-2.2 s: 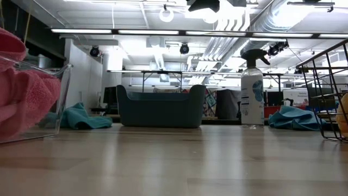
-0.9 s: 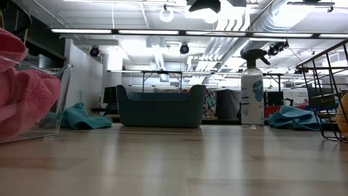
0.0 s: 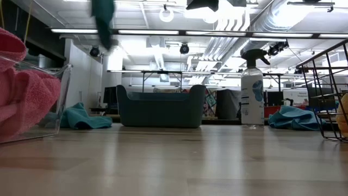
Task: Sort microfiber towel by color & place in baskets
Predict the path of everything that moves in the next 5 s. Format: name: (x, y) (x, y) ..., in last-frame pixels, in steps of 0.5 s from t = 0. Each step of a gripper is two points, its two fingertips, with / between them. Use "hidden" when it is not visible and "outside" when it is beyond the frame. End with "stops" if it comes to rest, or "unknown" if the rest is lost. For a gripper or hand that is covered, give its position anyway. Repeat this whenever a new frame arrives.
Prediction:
teal microfiber towel: (103, 8) (109, 16) (196, 14) (184, 45) (174, 69) (165, 88) (165, 97) (164, 98) (164, 99) hidden hidden
robot's left gripper: outside outside outside outside (176, 17)/(176, 17) (166, 46)/(166, 46) (164, 74)/(164, 73) (146, 62)/(149, 57) (151, 60)/(155, 50) (166, 90)/(166, 90) (160, 106)/(160, 106)
robot's right gripper: outside/(187, 9) outside outside outside outside outside outside outside outside stops

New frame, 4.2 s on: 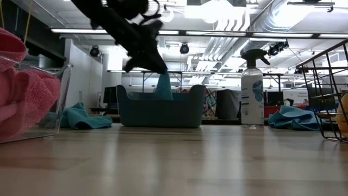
teal microfiber towel: (76, 118) (76, 118) (76, 118) (76, 118) (76, 118) (76, 119) (76, 120) (93, 100) (127, 74) (148, 91) (161, 98)
robot's left gripper: (164, 73)/(166, 71) (160, 100)/(160, 100) (163, 73)/(163, 73) (117, 47)/(117, 47) (77, 91)/(76, 90) (80, 100)/(85, 98) (68, 114)/(83, 116) (77, 115)/(78, 115) (133, 5)/(133, 5) (155, 66)/(155, 66) (162, 97)/(164, 97)
robot's right gripper: outside outside outside outside outside/(204, 2) outside/(199, 4) outside/(199, 4) outside/(201, 5) outside outside outside

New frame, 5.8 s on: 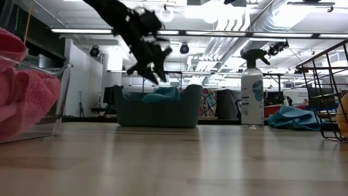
teal microfiber towel: (161, 100) (159, 101) (158, 103) (158, 103) (158, 103) (155, 100) (153, 102) (152, 103) (152, 102) (154, 103) (156, 104)
robot's left gripper: (159, 84)/(165, 82) (156, 117)/(163, 115) (161, 74)/(167, 69) (148, 79)/(155, 72) (146, 111)/(154, 110) (156, 77)/(164, 76) (155, 98)/(162, 97) (163, 85)/(168, 79) (162, 100)/(165, 97) (170, 99)/(170, 99) (170, 87)/(170, 87)

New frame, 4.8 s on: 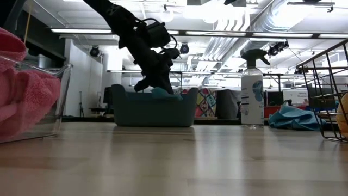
blue microfiber towel: (296, 119) (296, 119) (296, 119) (296, 119) (296, 119) (296, 119) (295, 119) (254, 106) (168, 67) (170, 42) (148, 54)
robot's left gripper: (171, 95)/(171, 95) (162, 87)/(162, 87) (144, 124)/(144, 124) (146, 119)/(147, 119) (144, 119)/(146, 119) (145, 104)/(150, 104) (159, 58)/(164, 54) outside outside outside outside
robot's right gripper: outside/(225, 4) outside/(225, 4) (231, 9)/(238, 13) (279, 69)/(289, 68) (292, 107)/(304, 105) (295, 122)/(308, 121) (301, 133)/(309, 132) (264, 100)/(264, 100) outside outside outside

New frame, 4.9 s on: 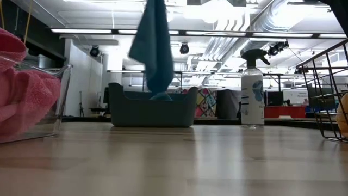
blue microfiber towel: (154, 46) (148, 72) (162, 87) (160, 93) (155, 97) (149, 102) (148, 103) (145, 101) (142, 100) stops
robot's left gripper: outside outside outside outside outside outside outside outside outside outside (121, 37)/(121, 37)
robot's right gripper: outside (161, 16)/(161, 16) (158, 58)/(158, 58) (145, 69)/(145, 69) (141, 54)/(141, 54) (140, 87)/(140, 87) (148, 104)/(148, 104) (144, 81)/(152, 87) (162, 55)/(169, 59) (221, 58)/(222, 59) (248, 41)/(248, 41)

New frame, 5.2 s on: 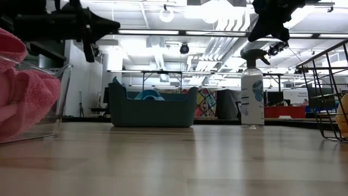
robot's left gripper: (120, 26)/(120, 26) (107, 31)/(107, 31) (105, 34)/(105, 34) (105, 35)/(105, 35) (96, 27)/(96, 27) (90, 42)/(90, 42) stops
robot's right gripper: (249, 40)/(249, 40) (254, 28)/(254, 28) (281, 4)/(281, 4) (274, 16)/(274, 16) (273, 28)/(273, 28) (271, 36)/(271, 36) (277, 34)/(277, 34) (277, 38)/(277, 38) (276, 40)/(276, 40) stops

